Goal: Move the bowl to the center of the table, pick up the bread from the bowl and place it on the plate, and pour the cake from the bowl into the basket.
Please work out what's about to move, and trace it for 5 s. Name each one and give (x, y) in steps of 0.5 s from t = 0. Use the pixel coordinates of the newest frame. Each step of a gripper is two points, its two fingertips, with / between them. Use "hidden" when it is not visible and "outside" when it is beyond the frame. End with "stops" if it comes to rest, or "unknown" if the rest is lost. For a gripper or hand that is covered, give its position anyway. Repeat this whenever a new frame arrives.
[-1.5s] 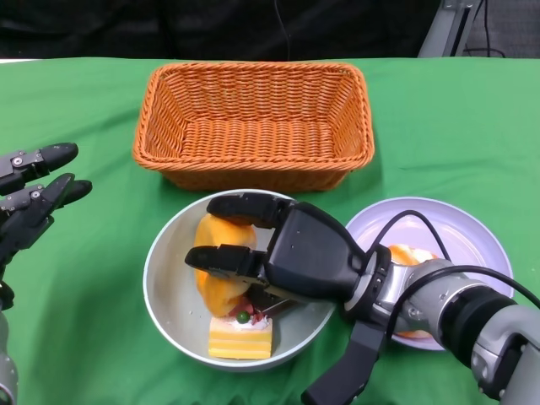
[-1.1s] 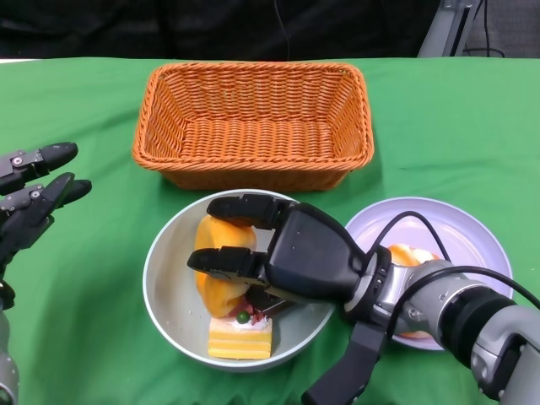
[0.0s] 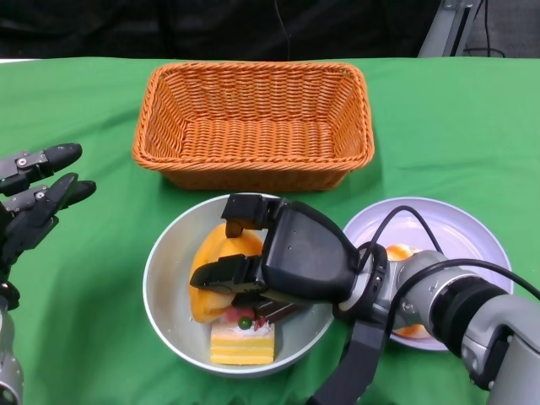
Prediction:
golden bread roll: (222, 272) (228, 245) (233, 218) (265, 217) (315, 226) (366, 224) (416, 222) (435, 230) (443, 239) (438, 243) (412, 241)
striped ring bread: (407, 291) (407, 291) (407, 291) (407, 291) (407, 291) (407, 291) (407, 291) (407, 291) (407, 291) (400, 290) (382, 287)
purple plate: (426, 273) (426, 273) (425, 273) (424, 273) (424, 273) (424, 273) (424, 273) (424, 273) (424, 273) (418, 271) (401, 268)
left gripper: (76, 175)/(81, 150) (76, 176)/(81, 152) (76, 177)/(82, 154) (74, 178)/(81, 155) (72, 180)/(79, 156) (72, 181)/(79, 158) (71, 183)/(79, 160) (79, 185)/(88, 163) (88, 188)/(98, 165) (93, 189)/(103, 166) (94, 189)/(105, 166)
right gripper: (232, 300)/(192, 281) (240, 276)/(206, 251) (249, 253)/(220, 222) (281, 254)/(258, 217) (327, 261)/(310, 223) (371, 256)/(360, 219) (416, 251)/(411, 215) (429, 254)/(427, 218) (437, 259)/(435, 223) (435, 267)/(431, 224) (420, 279)/(411, 221)

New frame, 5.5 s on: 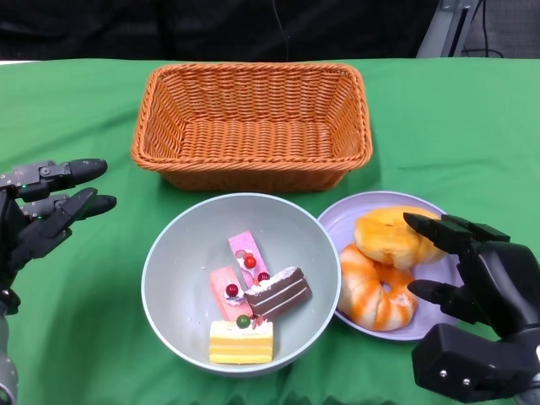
golden bread roll: (401, 236) (415, 240) stops
left gripper: (95, 189)/(106, 166) (95, 190)/(106, 166) (98, 191)/(108, 166) (109, 198)/(120, 165) (119, 212)/(131, 156) (121, 263)/(147, 188) (124, 323)/(173, 258) (140, 354)/(191, 314) (150, 370)/(202, 345) (157, 380)/(208, 356) (160, 376)/(208, 355)
right gripper: (408, 287)/(404, 216) (405, 283)/(404, 207) (403, 271)/(411, 188) (398, 232)/(402, 184) (415, 221)/(401, 240) (420, 220)/(405, 244) (421, 220)/(405, 246) (419, 219)/(403, 244) (417, 221)/(401, 247) (415, 226)/(399, 251) (416, 227)/(402, 252)

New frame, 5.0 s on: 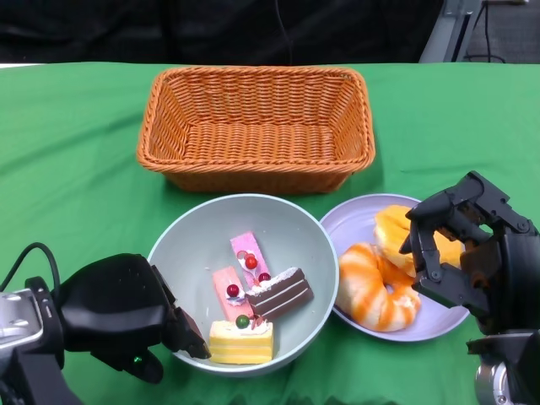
pale gray-green bowl: (240, 285) (243, 282) (244, 281) (244, 277) (242, 277) (245, 273) (252, 264) (253, 236) (261, 173) (266, 122) (277, 81)
yellow cake slice: (242, 342) (248, 337) (255, 325) (256, 320) (254, 322) (259, 314) (261, 303) (266, 281) (279, 221) (294, 161) hidden
chocolate cake slice: (279, 294) (280, 289) (282, 280) (281, 275) (277, 278) (279, 274) (287, 267) (295, 241) (308, 177) (311, 123) (313, 79)
salmon pink cake slice: (232, 294) (233, 292) (232, 285) (230, 281) (227, 284) (230, 282) (236, 272) (240, 246) (250, 190) (257, 145) hidden
magenta cake slice: (251, 260) (248, 258) (249, 253) (245, 251) (243, 253) (243, 252) (251, 244) (255, 214) (263, 153) (264, 111) (270, 79)
left gripper: (160, 376)/(208, 355) (177, 376)/(222, 354) (183, 375)/(235, 347) (187, 373)/(240, 345) (191, 366)/(227, 349) (202, 356)/(229, 332) (202, 341)/(222, 315) (204, 322)/(216, 296) (218, 271)/(224, 239) (239, 214)/(244, 169) (269, 162)/(273, 104)
right gripper: (416, 227)/(402, 252) (417, 226)/(403, 251) (416, 227)/(403, 252) (415, 227)/(402, 252) (416, 228)/(402, 253) (411, 232)/(398, 257) (407, 232)/(394, 256) (407, 230)/(393, 254) (385, 241)/(373, 267) (365, 258)/(358, 285) (351, 278)/(346, 304)

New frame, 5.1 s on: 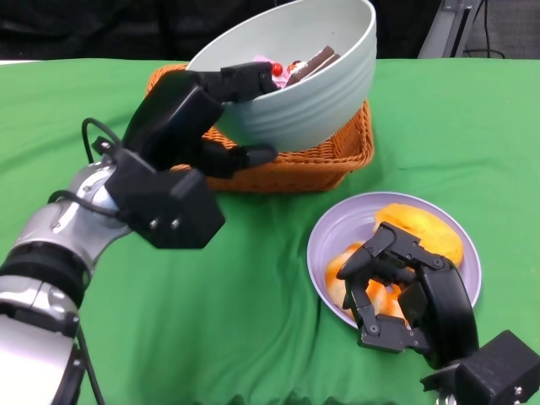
pale gray-green bowl: (279, 73) (301, 61) (327, 42) (330, 33) (302, 24) (277, 35) (273, 39) (289, 22) (284, 12) (256, 21) (231, 66)
chocolate cake slice: (313, 71) (321, 65) hidden hidden hidden hidden hidden (231, 138) (231, 138) (231, 138) hidden
salmon pink cake slice: hidden hidden hidden hidden (279, 122) (260, 140) stops
magenta cake slice: (272, 73) (270, 74) hidden hidden (264, 103) (266, 108) (266, 108) (266, 108) (266, 108) (266, 108) hidden
left gripper: (276, 152)/(279, 91) (309, 124)/(304, 56) (339, 83)/(310, 16) (326, 34)/(273, 1) (278, 1)/(232, 9) (246, 4)/(216, 31) (238, 8)/(214, 39) (256, 2)/(224, 18) (261, 33)/(228, 3) (245, 88)/(224, 7) (220, 159)/(226, 111)

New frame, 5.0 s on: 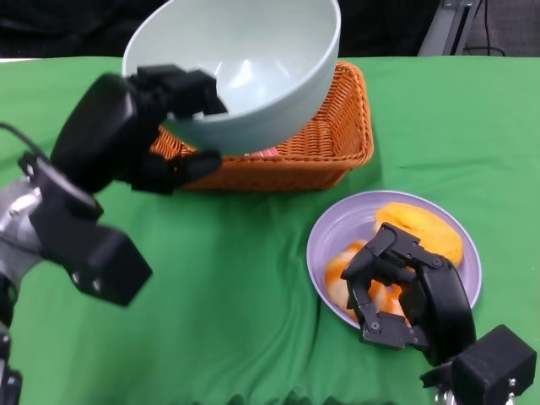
pale gray-green bowl: (231, 66) (221, 120) (198, 187) (175, 254) (175, 270) (188, 267) (195, 262) stops
left gripper: (220, 159)/(226, 111) (207, 226)/(218, 208) (177, 289)/(187, 273) (147, 353)/(157, 339) (144, 363)/(157, 348) (159, 359)/(171, 344) (167, 352)/(183, 337) (173, 368)/(212, 312) (178, 380)/(215, 269) (199, 322)/(214, 230) (205, 308)/(219, 276)
right gripper: (350, 281)/(348, 308) (353, 278)/(348, 305) (359, 273)/(354, 300) (365, 268)/(359, 294) (365, 268)/(358, 294) (365, 268)/(359, 294) (364, 270)/(357, 295) (364, 272)/(358, 298) (364, 272)/(357, 298) (362, 275)/(356, 301) (361, 282)/(354, 308)

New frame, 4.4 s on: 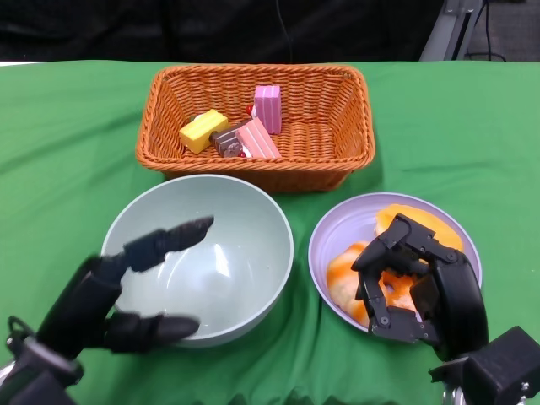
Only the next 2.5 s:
left gripper: (198, 325)/(213, 220) (204, 311)/(218, 267) (209, 296)/(223, 314) (214, 297)/(225, 327) (218, 302)/(226, 331) (223, 306)/(227, 335)
right gripper: (363, 273)/(356, 300) (361, 281)/(354, 306) (359, 288)/(352, 313) (355, 296)/(348, 320) (351, 305)/(344, 327) (347, 313)/(339, 334)

